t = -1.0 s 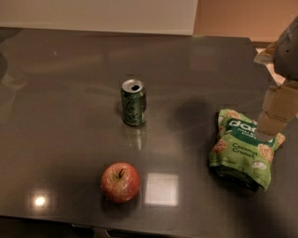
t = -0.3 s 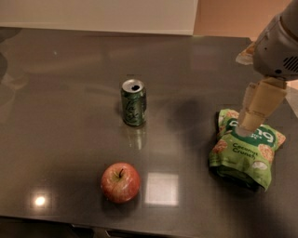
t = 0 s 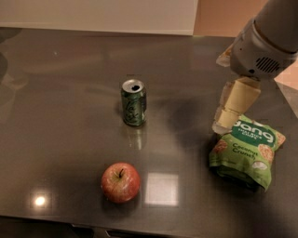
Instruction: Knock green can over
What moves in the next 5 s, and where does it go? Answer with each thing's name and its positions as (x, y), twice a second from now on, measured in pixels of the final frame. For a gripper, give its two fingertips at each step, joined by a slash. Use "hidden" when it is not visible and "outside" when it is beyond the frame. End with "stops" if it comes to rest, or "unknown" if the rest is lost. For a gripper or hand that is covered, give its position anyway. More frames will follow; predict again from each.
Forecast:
green soda can: (134, 103) (134, 103) (134, 103) (134, 103) (134, 103) (134, 103) (134, 102) (137, 97) (145, 89) (157, 93) (166, 97)
robot gripper: (219, 131)/(218, 62) (190, 125)/(195, 61) (163, 120)/(172, 60) (146, 118)/(159, 62) (135, 117)/(149, 65) (131, 114)/(144, 71) (128, 105)/(135, 84) (131, 99)/(138, 78) (139, 92)/(143, 72) (152, 97)/(151, 75) (160, 103)/(157, 80)

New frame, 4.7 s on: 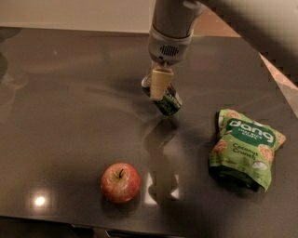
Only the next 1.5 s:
green soda can: (162, 94) (168, 99) (171, 104) (170, 107)
robot gripper: (156, 99)/(154, 77) (162, 105)/(159, 82) (168, 111)/(163, 88) (166, 116)/(162, 93)

